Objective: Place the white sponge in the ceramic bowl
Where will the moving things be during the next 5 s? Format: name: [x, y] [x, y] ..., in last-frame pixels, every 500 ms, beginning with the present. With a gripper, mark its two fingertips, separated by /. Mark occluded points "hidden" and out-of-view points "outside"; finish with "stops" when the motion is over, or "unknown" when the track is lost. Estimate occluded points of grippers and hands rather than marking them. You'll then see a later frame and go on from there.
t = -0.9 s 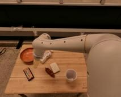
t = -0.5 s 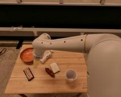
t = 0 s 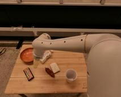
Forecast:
robot's right gripper: [35, 68]/[35, 55] [35, 68]/[35, 55] [35, 68]/[35, 55] [35, 68]/[35, 55] [39, 65]/[39, 53] [47, 66]/[48, 55] [52, 69]/[55, 58] [53, 70]/[56, 59] [53, 70]/[56, 60] [52, 70]/[55, 60] [52, 69]/[54, 63]

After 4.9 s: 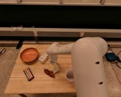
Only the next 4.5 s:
white sponge: [55, 68] [55, 68] [54, 65] [48, 59] [41, 53] [34, 49] [29, 50] [28, 53] [30, 55] [30, 55]
robot's right gripper: [52, 70]/[54, 62] [53, 68]/[53, 65] [52, 65]/[53, 63] [47, 59]/[48, 56] [40, 53]/[40, 51] [33, 52]/[32, 47] [29, 55]/[26, 46] [28, 57]/[25, 48] [34, 54]/[31, 45] [40, 53]/[37, 45]

